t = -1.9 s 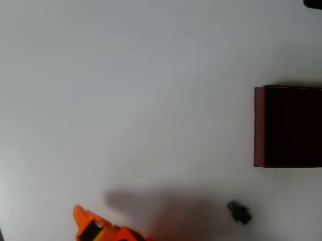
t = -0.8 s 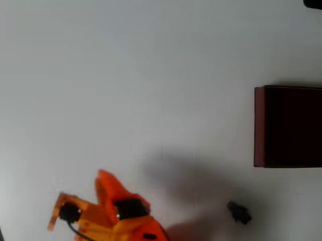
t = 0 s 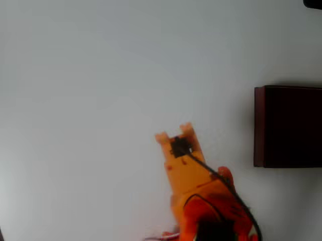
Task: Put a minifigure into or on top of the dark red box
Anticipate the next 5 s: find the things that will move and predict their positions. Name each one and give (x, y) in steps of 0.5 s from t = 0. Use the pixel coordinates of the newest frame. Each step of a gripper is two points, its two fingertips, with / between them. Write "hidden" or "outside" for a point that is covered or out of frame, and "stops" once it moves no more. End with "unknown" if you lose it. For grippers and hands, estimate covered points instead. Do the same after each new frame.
gripper: (196, 180)/(217, 171) (205, 174)/(224, 167) (222, 179)/(242, 173) (237, 196)/(256, 196) (226, 206)/(240, 223) (236, 223)/outside (242, 192)/(231, 211) (232, 198)/(220, 216) (239, 200)/(229, 218) (242, 193)/(231, 209) (234, 199)/(223, 215)

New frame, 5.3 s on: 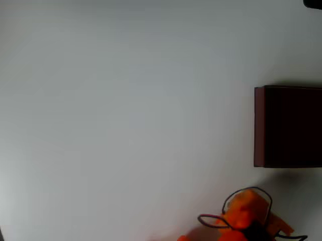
black minifigure: (240, 212) hidden hidden hidden hidden (277, 225) hidden hidden hidden hidden (280, 120)
gripper: (235, 199)/(224, 215) (234, 198)/(224, 212) (236, 201)/(227, 213) (237, 204)/(231, 212) (239, 205)/(236, 209) (264, 216)/(262, 221) (302, 192)/(305, 196) (279, 137)/(284, 137) (282, 126)/(298, 121) (244, 125)/(249, 117) (83, 209)/(83, 209)

